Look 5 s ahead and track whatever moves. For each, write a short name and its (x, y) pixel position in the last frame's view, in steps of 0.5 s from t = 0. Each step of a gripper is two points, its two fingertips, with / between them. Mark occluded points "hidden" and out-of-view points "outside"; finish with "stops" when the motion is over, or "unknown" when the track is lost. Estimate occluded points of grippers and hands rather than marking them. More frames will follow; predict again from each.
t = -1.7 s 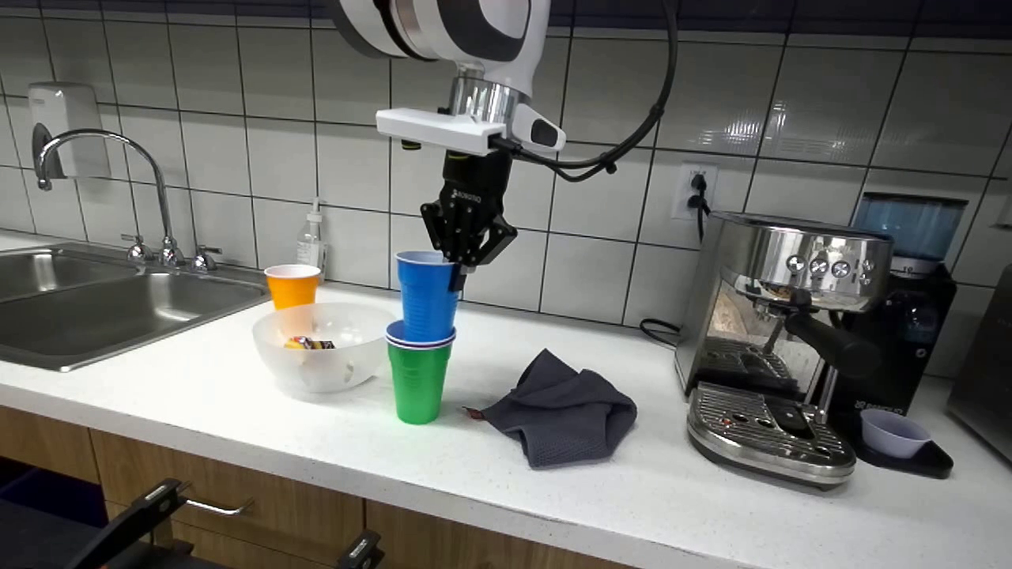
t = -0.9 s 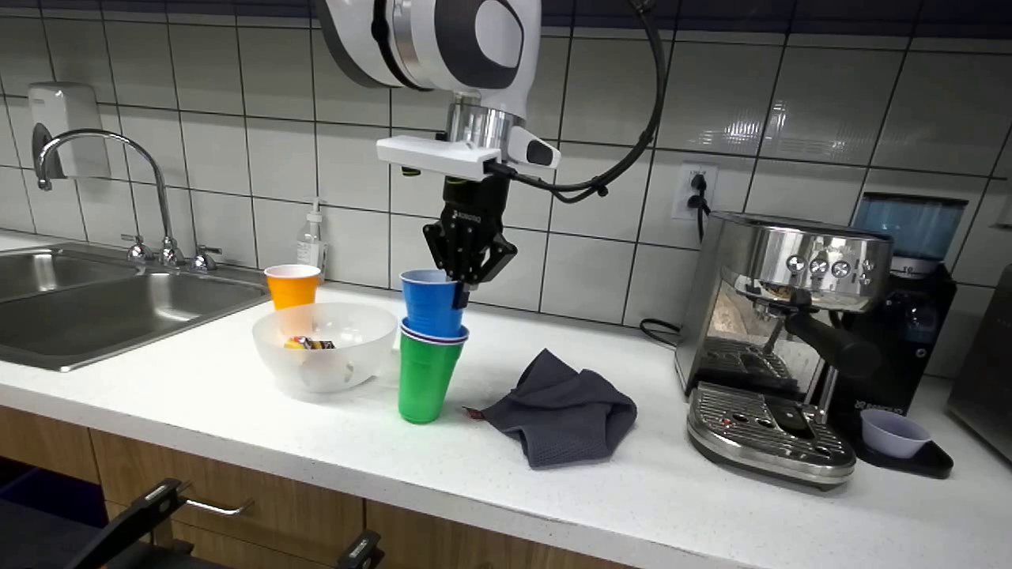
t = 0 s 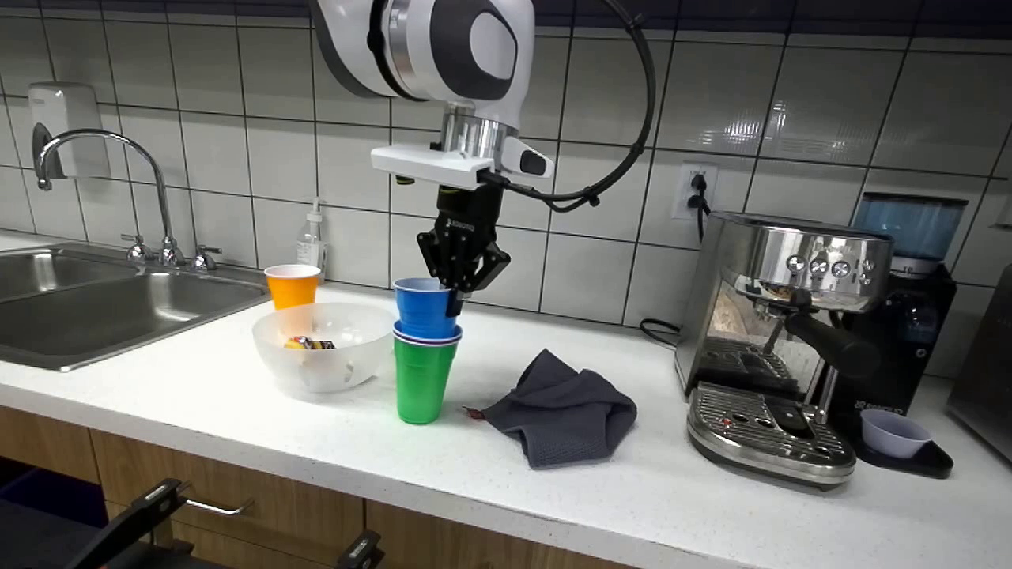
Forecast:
blue plastic cup: (425, 327) (422, 331) (420, 335) (419, 337) (420, 339) (421, 341) (421, 344) (423, 353) (425, 363) stops
gripper: (453, 318)/(450, 317) (449, 323)/(447, 322) (446, 327)/(444, 326) (444, 331)/(442, 330) (448, 331)/(446, 330) (449, 333)/(447, 333) (448, 337)/(446, 336) (463, 340)/(433, 329) (478, 336)/(422, 317) (471, 324)/(415, 306) (441, 293)/(384, 279)

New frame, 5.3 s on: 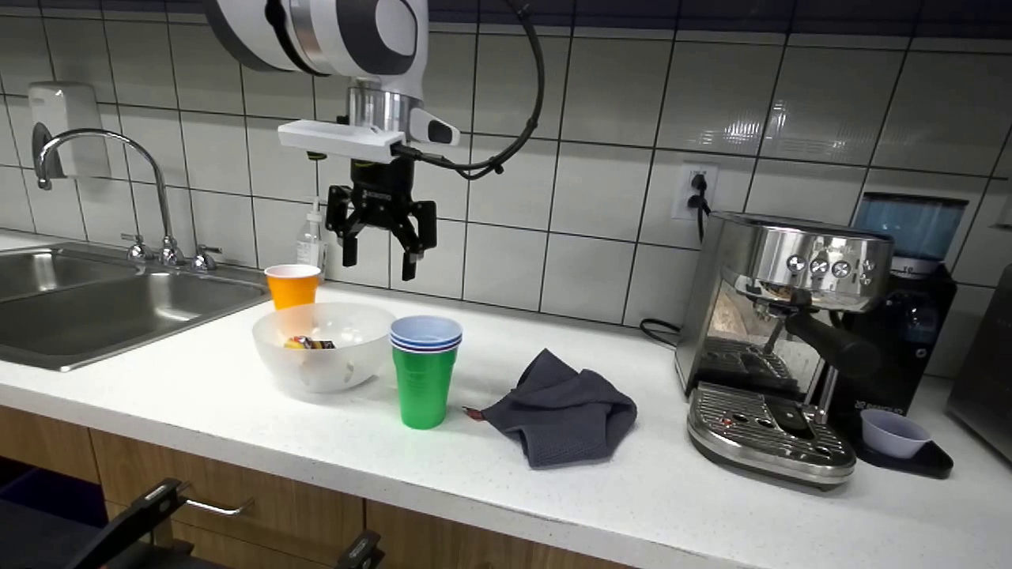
gripper: (408, 280)/(351, 268) (362, 265)/(307, 254) (358, 265)/(303, 254) (358, 265)/(303, 254) (331, 262)/(279, 251) (310, 255)/(268, 245) (317, 259)/(280, 249) (314, 263)/(278, 254) (311, 268)/(278, 259) (314, 275)/(284, 266) (319, 282)/(289, 273)

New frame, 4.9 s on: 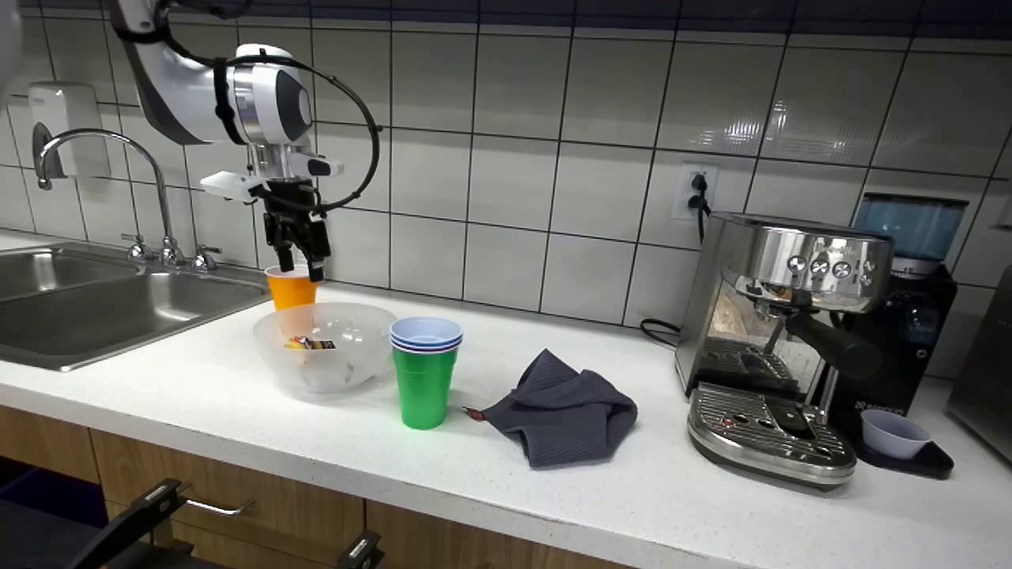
orange plastic cup: (294, 300) (294, 300) (294, 300) (294, 300) (294, 300) (294, 300) (292, 300) (290, 299) (287, 291) (280, 282) (272, 274)
gripper: (318, 281)/(288, 272) (321, 284)/(290, 275) (328, 282)/(293, 275) (329, 282)/(293, 275) (329, 283)/(293, 276) (323, 291)/(297, 285) (310, 291)/(305, 290) (307, 285)/(305, 285) (304, 274)/(302, 274) (297, 266)/(295, 265) (291, 257)/(288, 256)

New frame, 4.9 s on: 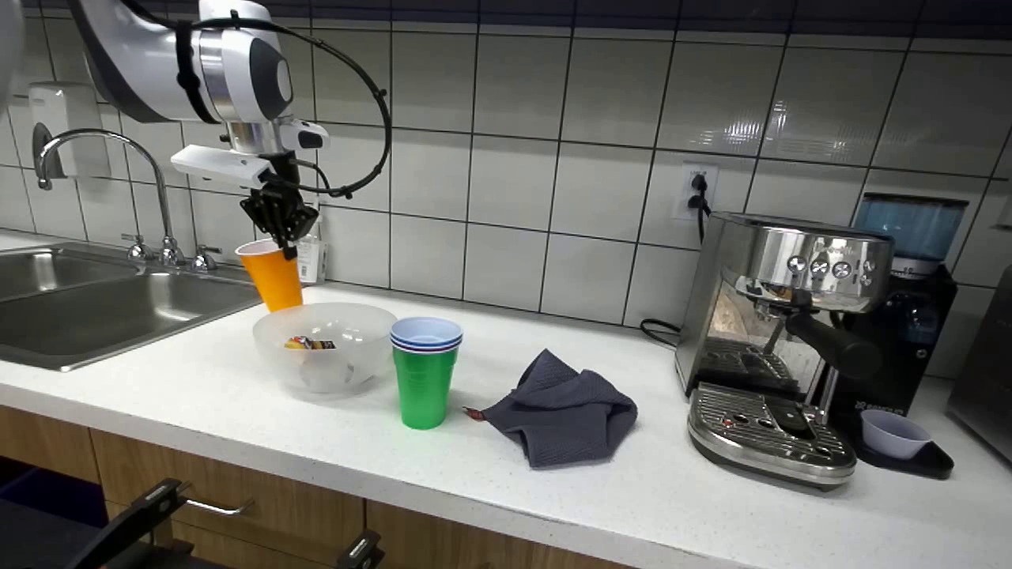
orange plastic cup: (272, 275) (272, 266) (269, 257) (269, 255) (280, 250) (302, 245) (330, 244) (357, 242) (374, 240) (387, 245) (399, 250)
gripper: (291, 258)/(289, 257) (292, 247)/(290, 246) (291, 237)/(288, 236) (293, 234)/(290, 234) (308, 226)/(304, 226) (334, 219)/(331, 219) (364, 219)/(360, 219) (389, 218)/(385, 217) (408, 214)/(404, 214) (420, 221)/(416, 220) (434, 224)/(430, 223)

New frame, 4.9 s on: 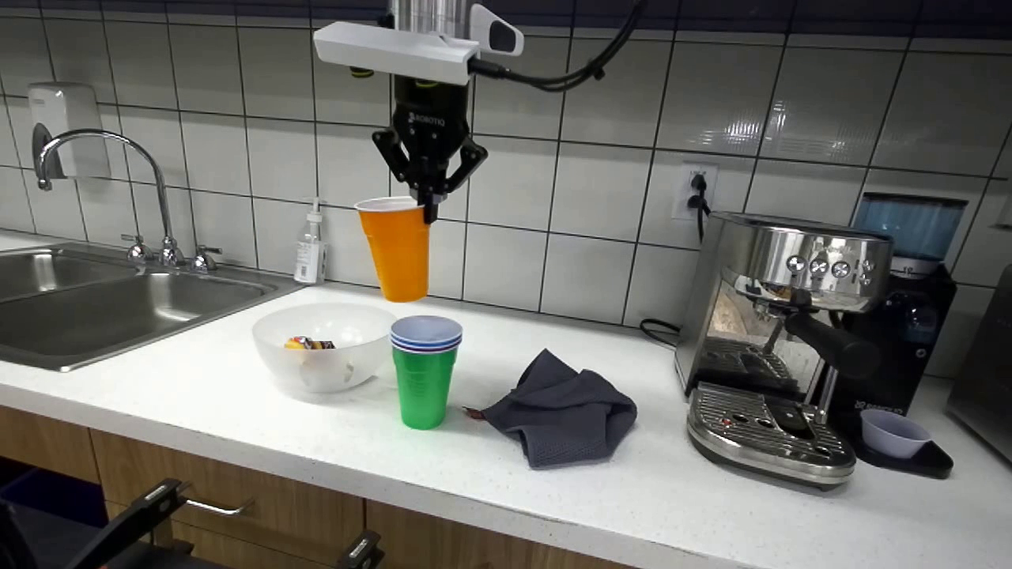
orange plastic cup: (397, 248) (406, 256) (411, 266) (412, 277) (415, 289) (418, 298) (421, 307) (422, 315) (425, 322) (425, 329) (425, 336)
gripper: (430, 222)/(426, 222) (442, 231)/(438, 230) (445, 240)/(441, 240) (445, 253)/(441, 252) (448, 264)/(444, 263) (452, 272)/(448, 271) (453, 281)/(450, 280) (455, 290)/(451, 289) (457, 298)/(453, 297) (456, 307)/(452, 307) (456, 312)/(453, 311)

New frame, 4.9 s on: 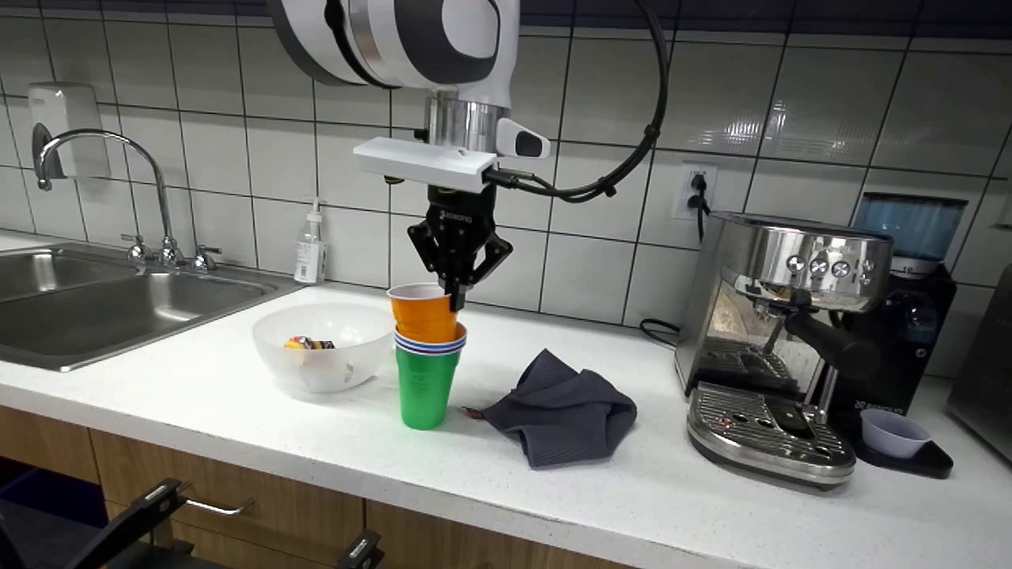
orange plastic cup: (425, 335) (422, 339) (418, 342) (415, 346) (413, 349) (417, 360) stops
gripper: (456, 311)/(452, 310) (455, 315)/(452, 314) (448, 318)/(445, 317) (444, 322)/(441, 321) (443, 326)/(439, 324) (450, 329)/(431, 322) (469, 327)/(415, 310) (471, 312)/(411, 294) (450, 288)/(387, 271) (428, 271)/(359, 255) (418, 268)/(347, 253)

